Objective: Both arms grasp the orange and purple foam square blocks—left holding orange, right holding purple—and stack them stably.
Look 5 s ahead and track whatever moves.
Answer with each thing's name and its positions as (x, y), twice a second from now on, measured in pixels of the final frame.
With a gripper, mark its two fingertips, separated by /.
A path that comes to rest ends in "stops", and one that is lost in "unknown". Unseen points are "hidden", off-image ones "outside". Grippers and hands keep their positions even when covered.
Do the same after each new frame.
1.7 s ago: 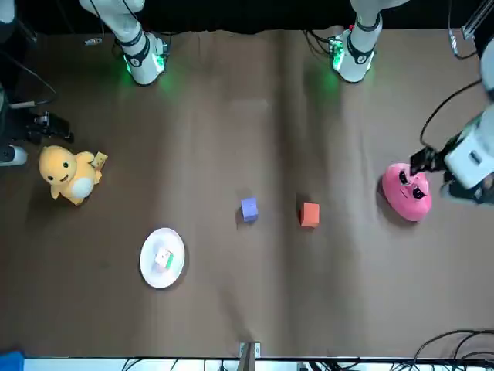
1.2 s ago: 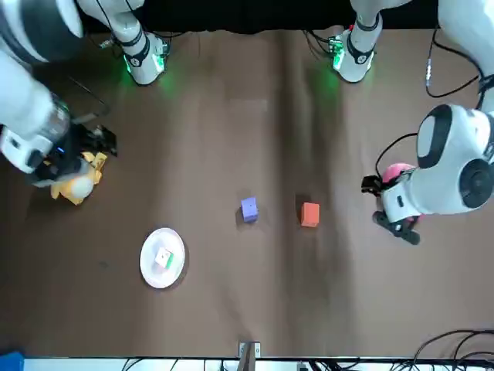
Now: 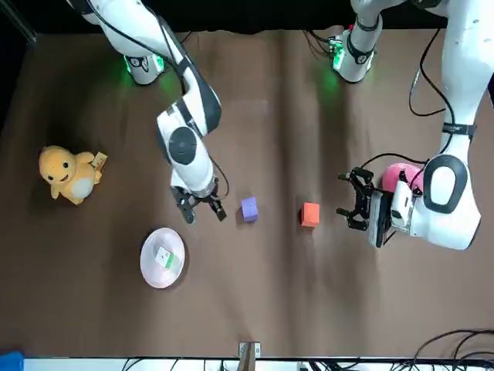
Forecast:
purple foam block: (249, 209) (249, 209) (249, 209) (249, 209) (249, 209) (249, 207) (254, 202) (255, 193) (253, 194) (251, 196) (250, 198)
left gripper: (222, 219)/(215, 188) (233, 221)/(228, 190) (243, 223)/(240, 193) (248, 225)/(247, 195) (249, 225)/(249, 196) (248, 219)/(249, 197) (252, 214)/(254, 194) (253, 207)/(255, 186) (250, 209)/(253, 187) (248, 211)/(251, 189) (246, 212)/(250, 190)
right gripper: (338, 177)/(337, 211) (330, 182)/(327, 216) (322, 187)/(317, 221) (314, 193)/(310, 226) (312, 192)/(309, 223) (311, 193)/(310, 223) (310, 194)/(309, 224) (309, 194)/(307, 223) (309, 195)/(307, 223) (309, 196)/(306, 222) (310, 198)/(305, 219)

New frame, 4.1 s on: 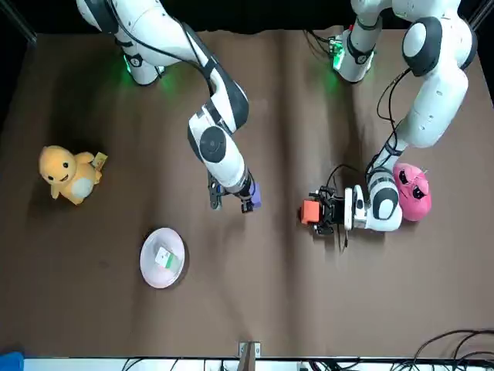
orange foam block: (310, 212) (309, 210) (307, 209) (293, 207) (271, 202) (264, 201) (260, 199) stops
right gripper: (309, 195)/(307, 223) (310, 196)/(306, 221) (309, 198)/(303, 219) (295, 197)/(289, 217) (273, 192)/(267, 212) (266, 190)/(260, 211) (263, 188)/(256, 209) stops

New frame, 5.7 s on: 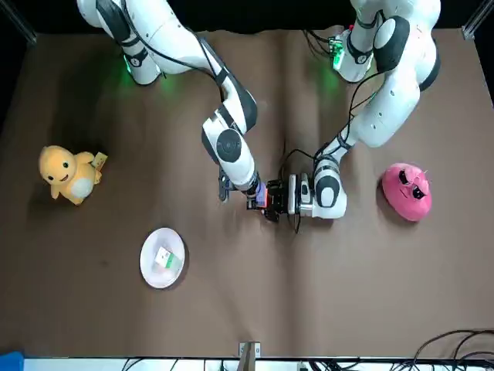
left gripper: (254, 206)/(258, 185) (254, 206)/(259, 185) (255, 205)/(259, 184) (255, 205)/(259, 184) (255, 206)/(259, 183) (253, 210)/(258, 182) (252, 213)/(257, 181) (251, 212)/(257, 180) (250, 213)/(254, 182) (244, 218)/(245, 187) (229, 226)/(225, 196)
right gripper: (262, 187)/(256, 209) (262, 187)/(256, 209) (262, 187)/(256, 209) (262, 187)/(256, 209) (262, 187)/(256, 209) (262, 187)/(256, 209) (262, 187)/(258, 213) (262, 188)/(261, 218) (274, 194)/(272, 227) (291, 202)/(288, 237) (299, 204)/(299, 240)

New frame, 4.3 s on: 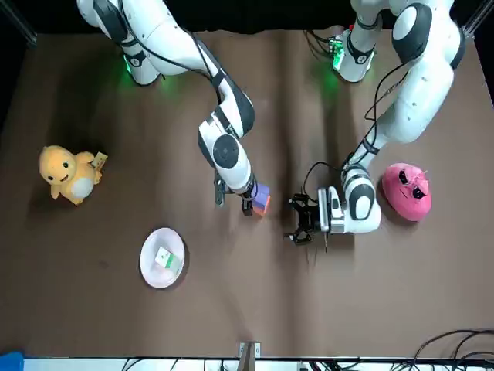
left gripper: (249, 215)/(252, 184) (234, 224)/(232, 193) (199, 225)/(194, 197) (133, 214)/(130, 196) (76, 190)/(72, 179) (51, 146)/(46, 136) (52, 132)/(48, 122) (53, 129)/(49, 120) (54, 128)/(50, 119) (53, 127)/(49, 118) (52, 124)/(48, 116)
right gripper: (288, 201)/(284, 236) (296, 203)/(295, 239) (304, 201)/(307, 236) (312, 190)/(320, 222) (325, 185)/(339, 214) (353, 190)/(374, 215) (382, 183)/(410, 200) (388, 175)/(415, 185) (390, 167)/(415, 171) (398, 167)/(418, 166) (408, 170)/(421, 165)

